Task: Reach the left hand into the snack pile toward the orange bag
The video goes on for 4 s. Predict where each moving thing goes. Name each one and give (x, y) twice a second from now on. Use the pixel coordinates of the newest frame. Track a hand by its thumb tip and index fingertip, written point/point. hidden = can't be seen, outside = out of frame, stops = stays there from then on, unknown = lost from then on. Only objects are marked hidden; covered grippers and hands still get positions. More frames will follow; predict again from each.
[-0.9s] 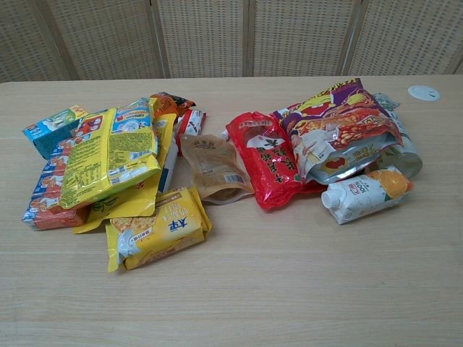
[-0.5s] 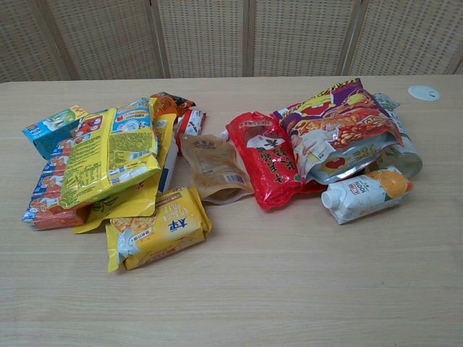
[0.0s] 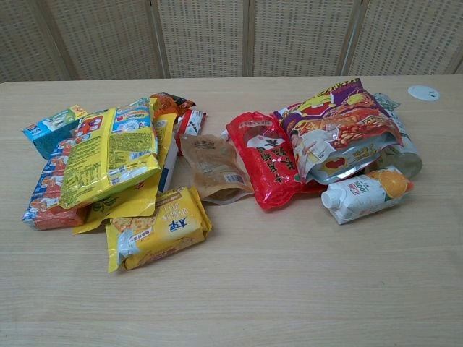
yellow candy bag with colorful print: (110, 153) (110, 153) (110, 153) (110, 153) (110, 153) (111, 153) (127, 144) (117, 129) (106, 74)
five-fingered robot hand: outside outside (0, 208)/(27, 127) (17, 213)/(67, 133) (45, 215)/(92, 140) (57, 214)/(110, 139) (90, 196)/(137, 129) (101, 153)/(129, 112) (90, 74)/(102, 24)

